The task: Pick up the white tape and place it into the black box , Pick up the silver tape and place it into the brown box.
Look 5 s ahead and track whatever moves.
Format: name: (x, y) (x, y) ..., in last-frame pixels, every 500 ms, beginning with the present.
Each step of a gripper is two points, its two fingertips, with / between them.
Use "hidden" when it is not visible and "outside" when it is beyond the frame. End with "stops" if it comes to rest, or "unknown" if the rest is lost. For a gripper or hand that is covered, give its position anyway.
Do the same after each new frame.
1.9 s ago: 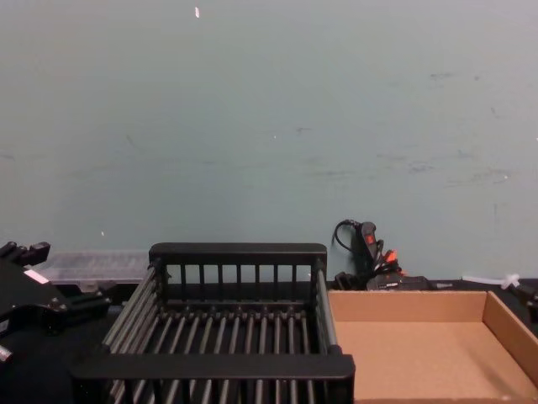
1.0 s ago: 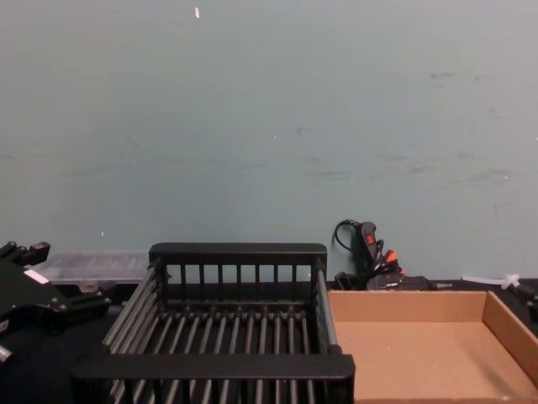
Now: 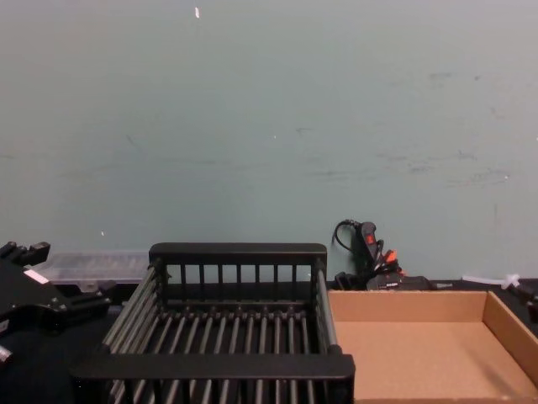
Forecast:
robot's right gripper: (521, 282)/outside (520, 280)/outside (522, 275)/outside (526, 287)/outside outside outside outside outside outside outside outside

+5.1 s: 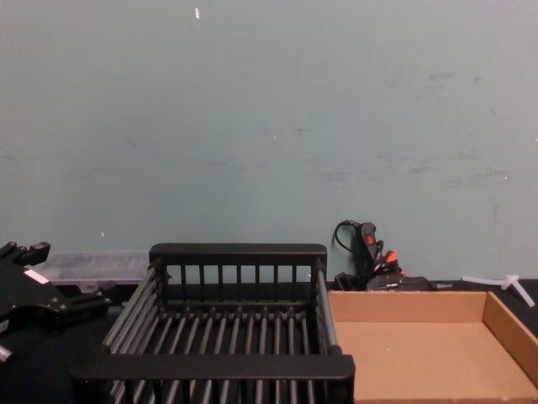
silver tape roll: hidden hidden hidden hidden (494, 287) (459, 278) (439, 302) (437, 313) (447, 326) (456, 338) (456, 338)
robot's right gripper: outside outside outside outside (508, 247)/(517, 245) (471, 248)/(480, 246) (451, 278)/(459, 277) (449, 283)/(457, 282) (434, 284)/(466, 279) (423, 285)/(478, 276) (423, 285)/(478, 276)

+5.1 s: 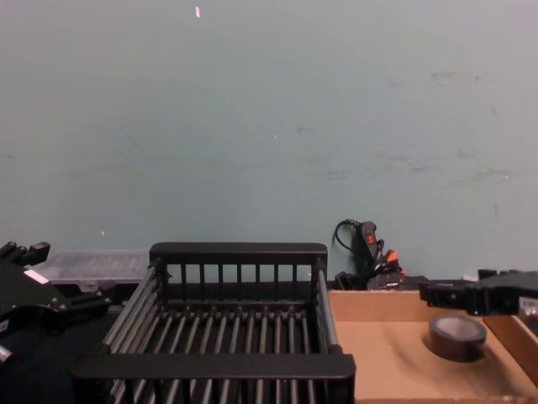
robot's right gripper: (425, 281)/(480, 272) (432, 267)/(487, 254) (440, 319)/(495, 297) outside/(492, 371) outside outside outside outside stops

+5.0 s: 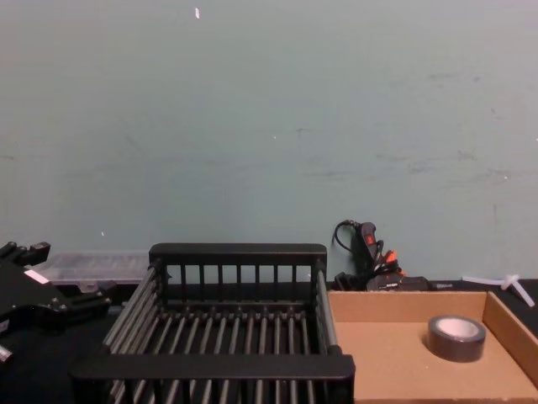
white tape roll: hidden hidden hidden hidden hidden hidden (378, 402) (361, 335) (327, 276) (290, 249) (263, 279)
robot's right gripper: outside outside outside outside outside outside (409, 374)/(414, 369) (388, 286)/(394, 282) (354, 232)/(360, 229) (318, 216)/(323, 214) (289, 245)/(294, 243)

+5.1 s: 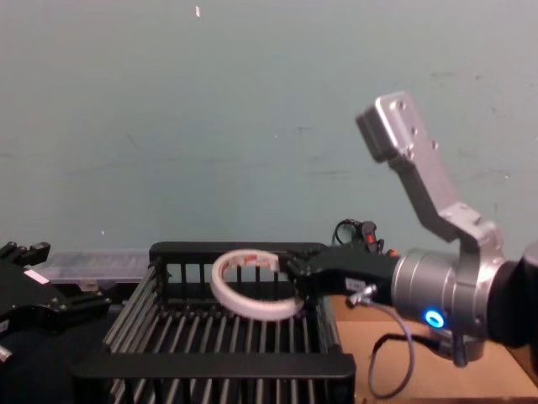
white tape roll: (258, 285) (257, 318) (260, 349) (258, 353) stops
robot's right gripper: (285, 254)/(291, 252) (282, 267)/(287, 264) (272, 269)/(293, 260) (259, 274)/(304, 254) (256, 276)/(307, 253) (282, 236)/(336, 218) (378, 196)/(435, 184) (459, 232)/(519, 222) (472, 273)/(533, 263) stops

